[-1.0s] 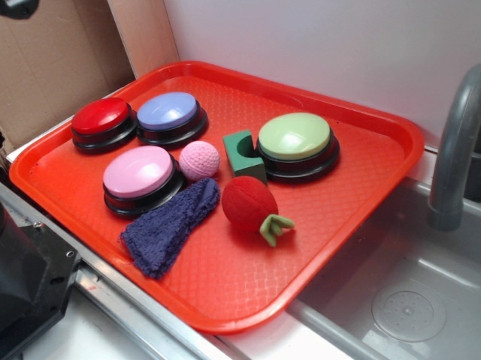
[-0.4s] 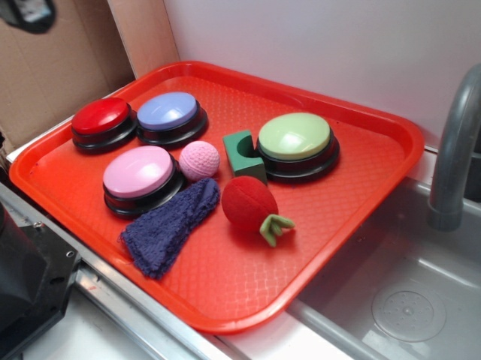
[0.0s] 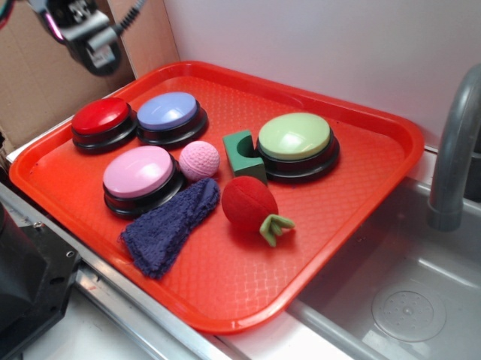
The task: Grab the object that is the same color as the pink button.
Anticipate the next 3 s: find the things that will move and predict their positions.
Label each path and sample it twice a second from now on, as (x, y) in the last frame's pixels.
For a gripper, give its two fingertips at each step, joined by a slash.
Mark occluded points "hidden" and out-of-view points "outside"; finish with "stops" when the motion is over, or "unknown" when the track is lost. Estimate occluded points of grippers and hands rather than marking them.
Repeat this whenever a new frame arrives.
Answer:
pink dimpled ball: (199, 160) (199, 160) (199, 160) (201, 160) (197, 156) (177, 131) (149, 85)
robot's right gripper: (79, 42)/(109, 63) (147, 92)/(165, 124) (179, 129)/(194, 162) (187, 149)/(202, 182) (193, 158)/(205, 183) (172, 133)/(187, 148) (107, 66)/(129, 74)

